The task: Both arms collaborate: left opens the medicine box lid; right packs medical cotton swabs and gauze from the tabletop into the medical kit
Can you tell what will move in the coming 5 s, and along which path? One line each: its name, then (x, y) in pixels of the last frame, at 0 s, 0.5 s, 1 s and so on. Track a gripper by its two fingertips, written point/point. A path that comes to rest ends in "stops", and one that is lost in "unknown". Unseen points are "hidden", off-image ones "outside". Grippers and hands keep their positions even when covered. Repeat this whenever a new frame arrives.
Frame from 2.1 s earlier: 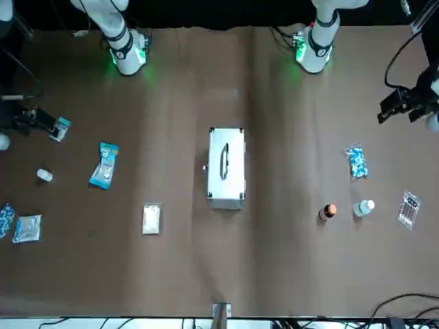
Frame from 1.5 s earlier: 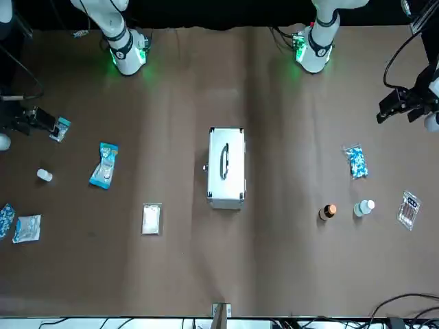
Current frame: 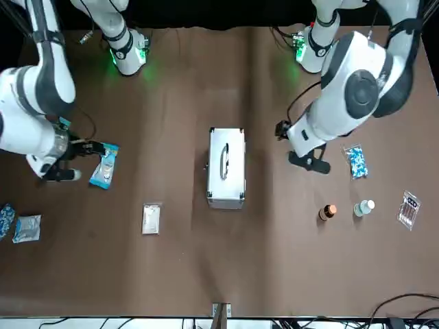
left gripper: (82, 176)/(54, 175) (110, 167)/(91, 181) (135, 166)/(119, 186) (146, 159)/(135, 185) (163, 154)/(157, 181) (186, 152)/(184, 178) (197, 151)/(197, 178) (202, 151)/(205, 178) (205, 151)/(208, 177) (207, 154)/(208, 175) (207, 158)/(208, 172)
right gripper: (292, 162)/(316, 169) (254, 162)/(278, 165) (227, 167)/(250, 169) (220, 169)/(242, 169) (220, 167)/(239, 167) (221, 164)/(234, 165) (225, 164)/(230, 164) (225, 164)/(229, 164) stops

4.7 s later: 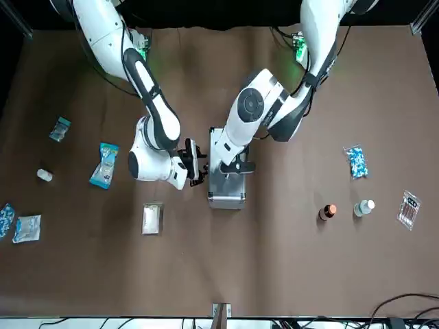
silver medicine box with hinged lid: (226, 168) (228, 167) (229, 166) (230, 164) (231, 163) (231, 163) (233, 163) (235, 163) stops
left gripper: (207, 156)/(208, 173) (208, 159)/(208, 172) (208, 161)/(208, 172) (209, 162)/(209, 171) (208, 163)/(208, 172) (208, 163)/(208, 172) (208, 163)/(208, 172) (208, 163)/(208, 172) (208, 163)/(208, 172) (208, 162)/(208, 172) (189, 159)/(190, 177)
right gripper: (226, 164)/(230, 164) (231, 162)/(235, 162) (235, 160)/(240, 160) (241, 159)/(245, 159) (250, 160)/(254, 160) (255, 161)/(259, 161) (261, 164)/(265, 164) (273, 170)/(282, 170) (306, 178)/(326, 179) (340, 163)/(364, 165) (358, 156)/(384, 157)

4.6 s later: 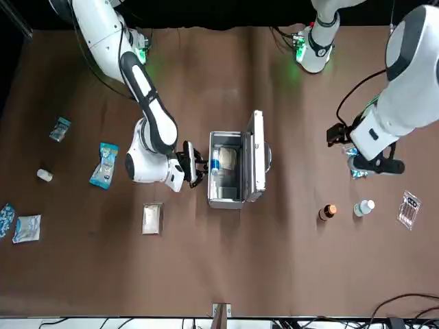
left gripper: (208, 162)/(208, 172) (184, 159)/(186, 178) (161, 155)/(164, 184) (132, 149)/(130, 182) (107, 144)/(99, 176) (90, 156)/(75, 177) (79, 186)/(55, 192) (82, 191)/(57, 189) (90, 187)/(68, 180) (96, 182)/(80, 175) (98, 179)/(92, 174)
right gripper: (346, 160)/(372, 162) (361, 155)/(387, 156) (375, 150)/(403, 150) (396, 145)/(424, 145) (408, 142)/(436, 142) (409, 141)/(436, 141) (407, 142)/(434, 142) (404, 143)/(432, 143) (402, 143)/(430, 143) stops

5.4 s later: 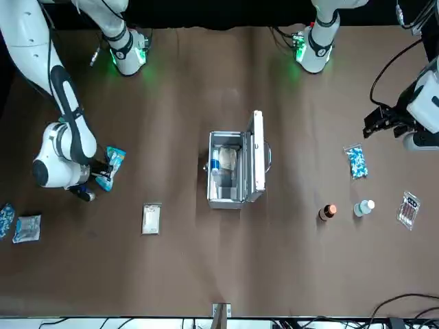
long blue cotton swab packet: (110, 169) (123, 171) (167, 159) (205, 154) (220, 167) (224, 174) stops
left gripper: (101, 178)/(97, 176) (116, 181)/(112, 179) (160, 171)/(156, 169) (197, 163)/(193, 162) (213, 172)/(200, 168) (194, 189)/(175, 183) (148, 212)/(126, 210) (144, 221)/(123, 227) (150, 223)/(131, 229) (150, 224)/(141, 227) (148, 223)/(145, 225)
right gripper: (399, 145)/(427, 145) (399, 148)/(427, 148) (401, 149)/(429, 149) (401, 149)/(429, 149) (396, 150)/(424, 150) (391, 148)/(419, 148) stops

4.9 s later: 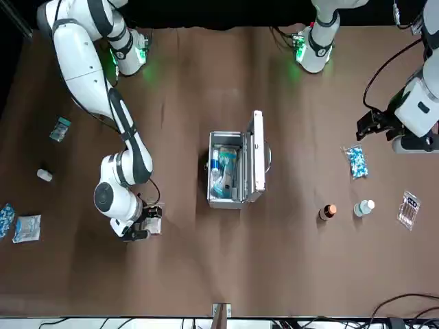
white gauze packet: (153, 219) (154, 213) (178, 194) (203, 175) (219, 162) (230, 178) (232, 181) stops
left gripper: (148, 225)/(145, 226) (149, 220)/(145, 221) (173, 201)/(169, 202) (198, 182)/(194, 182) (214, 169)/(210, 169) (217, 174)/(198, 173) (168, 178)/(143, 177) (105, 182)/(77, 182) (40, 164)/(15, 163) (17, 156)/(0, 155) (14, 150)/(0, 149)
right gripper: (388, 147)/(416, 147) (389, 147)/(417, 147) (396, 149)/(424, 149) (403, 152)/(431, 152) (405, 152)/(434, 152) (405, 152)/(434, 152) (405, 152)/(434, 152) (405, 152)/(434, 152) (404, 152)/(433, 152) (401, 147)/(429, 147) (400, 145)/(428, 145)

